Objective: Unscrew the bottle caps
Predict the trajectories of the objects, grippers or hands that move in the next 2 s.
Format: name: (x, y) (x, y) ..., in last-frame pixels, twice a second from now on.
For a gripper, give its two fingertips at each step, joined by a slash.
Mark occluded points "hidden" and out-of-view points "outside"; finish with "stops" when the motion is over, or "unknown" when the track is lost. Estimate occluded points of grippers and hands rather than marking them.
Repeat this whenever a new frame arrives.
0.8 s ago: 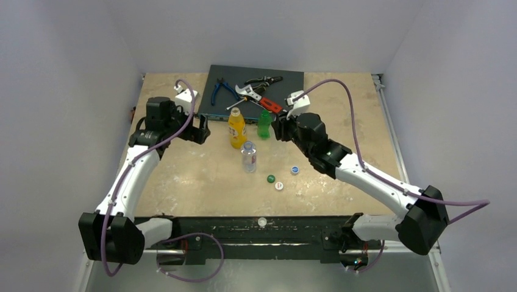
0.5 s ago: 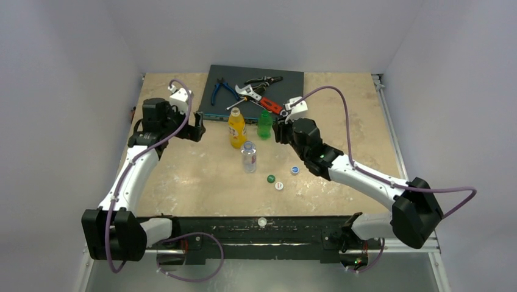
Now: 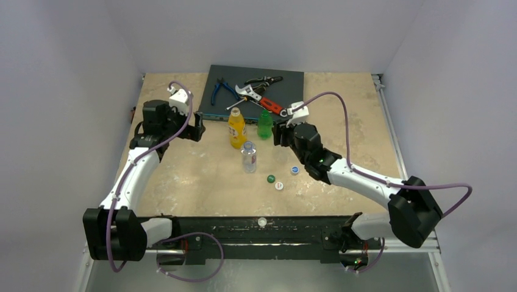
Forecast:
robot's left gripper: (182, 121)/(204, 129) (181, 119)/(204, 126) (181, 116)/(204, 124) (183, 118)/(205, 123) (182, 138)/(204, 141)
robot's right gripper: (273, 128)/(287, 124) (273, 126)/(291, 122) (276, 115)/(299, 110) (334, 105)/(357, 114) (344, 124)/(366, 134)

